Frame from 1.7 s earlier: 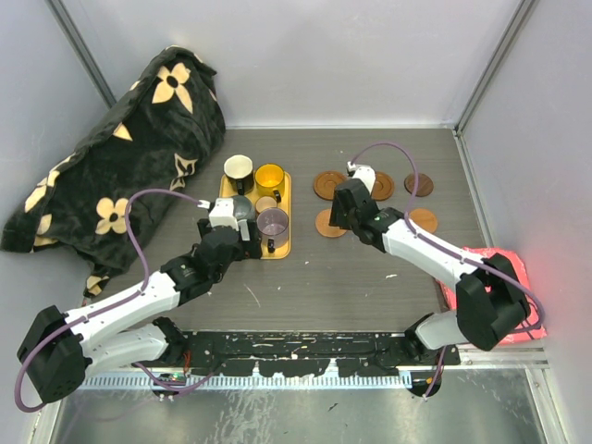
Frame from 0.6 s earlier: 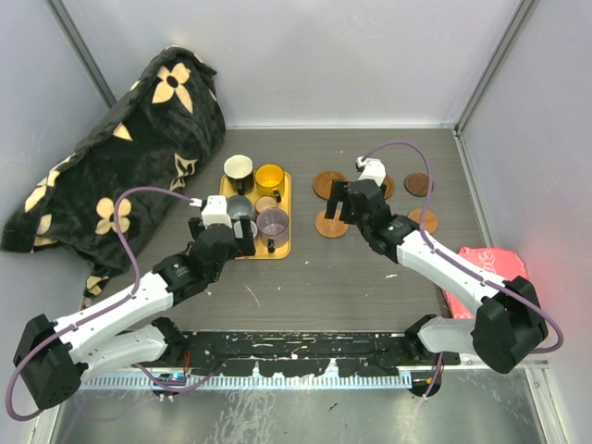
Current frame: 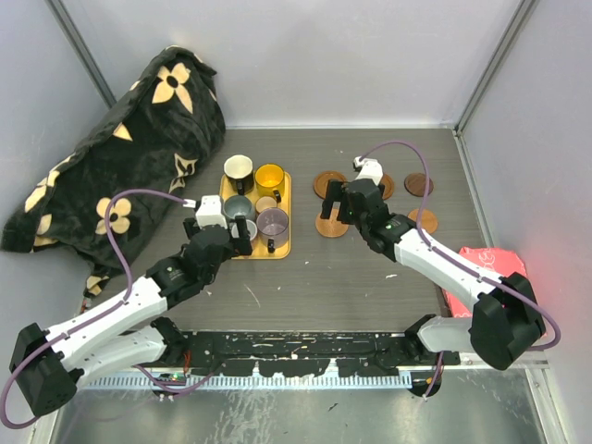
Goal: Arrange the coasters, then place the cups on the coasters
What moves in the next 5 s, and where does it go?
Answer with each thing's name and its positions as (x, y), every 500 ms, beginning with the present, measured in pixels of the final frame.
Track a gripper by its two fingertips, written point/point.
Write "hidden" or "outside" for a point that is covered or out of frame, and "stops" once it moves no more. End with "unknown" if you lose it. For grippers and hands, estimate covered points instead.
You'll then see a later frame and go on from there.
robot's left gripper: (215, 233)/(248, 232) (215, 229)/(248, 228) (217, 226)/(251, 225) (216, 228)/(248, 224) (215, 228)/(247, 224) (204, 230)/(236, 222) stops
robot's right gripper: (325, 204)/(356, 206) (328, 203)/(359, 207) (332, 205)/(364, 208) (328, 206)/(359, 209) (330, 208)/(361, 212) (313, 218)/(344, 219) (280, 238)/(308, 234) (266, 245)/(293, 241) (267, 242)/(286, 239) (272, 241)/(281, 240) (275, 241)/(280, 240)

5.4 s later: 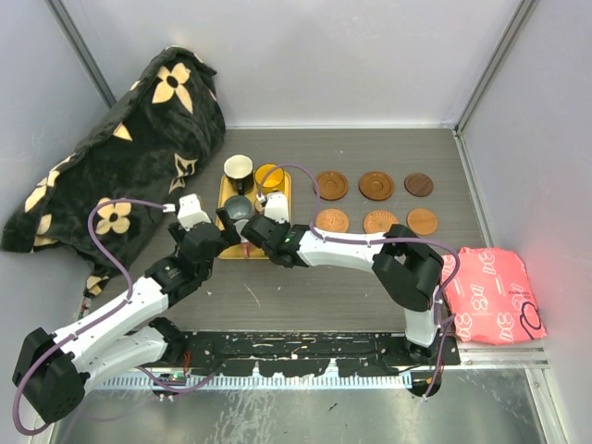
translucent purple mug: hidden hidden (339, 195) (385, 184) (418, 174) (423, 166) (422, 169) (421, 172) stops
robot's right gripper: (275, 241)/(280, 240) (287, 237)/(292, 236) (336, 216)/(342, 216) (386, 193)/(392, 195) (407, 192)/(412, 194) (419, 179)/(424, 180) (418, 181)/(423, 183) (418, 183)/(423, 185) stops

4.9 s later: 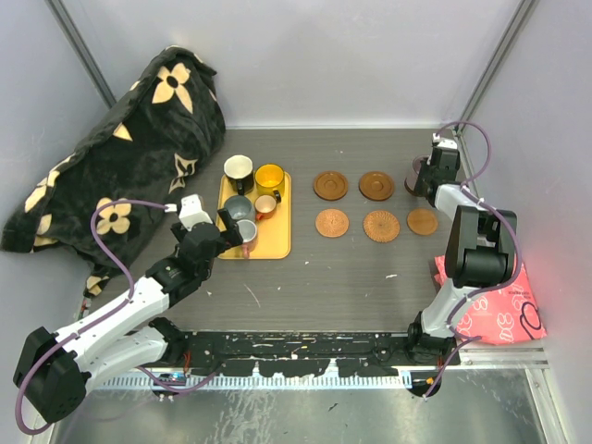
robot's right gripper: (420, 186)/(425, 187) (421, 186)/(425, 187) (419, 184)/(429, 187) (420, 182)/(431, 185) (412, 165)/(424, 170) (331, 187)/(344, 187) (289, 194)/(302, 192) (268, 191)/(280, 188) (270, 193)/(282, 190) stops

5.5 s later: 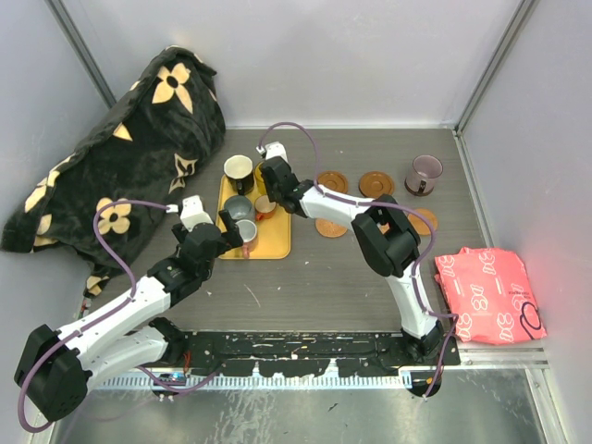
yellow mug: (270, 179) (273, 178) (280, 177) (299, 173) (353, 172) (372, 172) (377, 174) stops
robot's right gripper: (274, 189)/(283, 187) (277, 189)/(281, 187) (281, 187)/(285, 185) (300, 181)/(305, 179) (358, 187)/(363, 187) (371, 185)/(376, 186) (377, 189)/(382, 189) stops

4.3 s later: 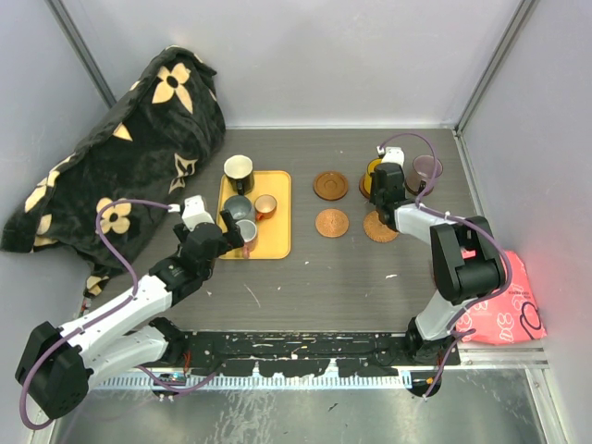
robot's left gripper: (206, 235)/(237, 226) (207, 235)/(237, 226) (207, 235)/(237, 226) (207, 235)/(237, 226) (207, 235)/(237, 226) (207, 235)/(237, 226) (203, 235)/(233, 224) (182, 242)/(208, 224) (182, 248)/(208, 230) stops
robot's right gripper: (378, 189)/(383, 190) (378, 189)/(383, 189) (379, 187)/(384, 188) (377, 187)/(387, 188) (378, 185)/(391, 186) (366, 183)/(379, 185) (316, 207)/(330, 205) (268, 240)/(280, 235) (242, 251)/(254, 245) (240, 254)/(251, 248) (247, 251)/(256, 247)

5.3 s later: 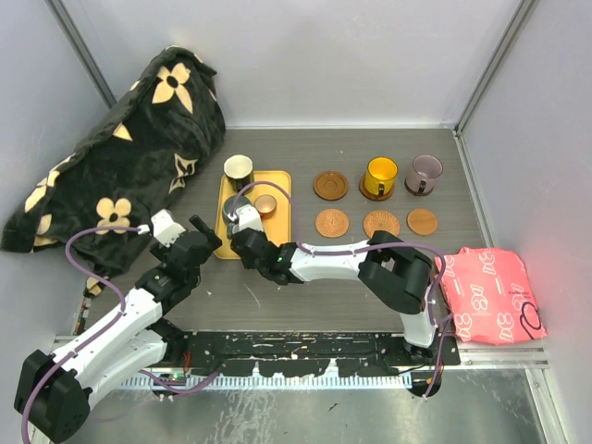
small pink cup with white interior: (245, 234) (245, 234) (246, 233) (268, 226) (326, 209) (381, 205) (408, 209) (418, 210) hidden hidden hidden
robot's right gripper: (245, 251)/(253, 247) (248, 250)/(253, 247) (249, 249)/(254, 247) (266, 245)/(271, 243) (326, 225)/(331, 224) (374, 222)/(379, 222) (401, 225)/(406, 227) (407, 222)/(412, 224) (413, 226)/(418, 228) stops

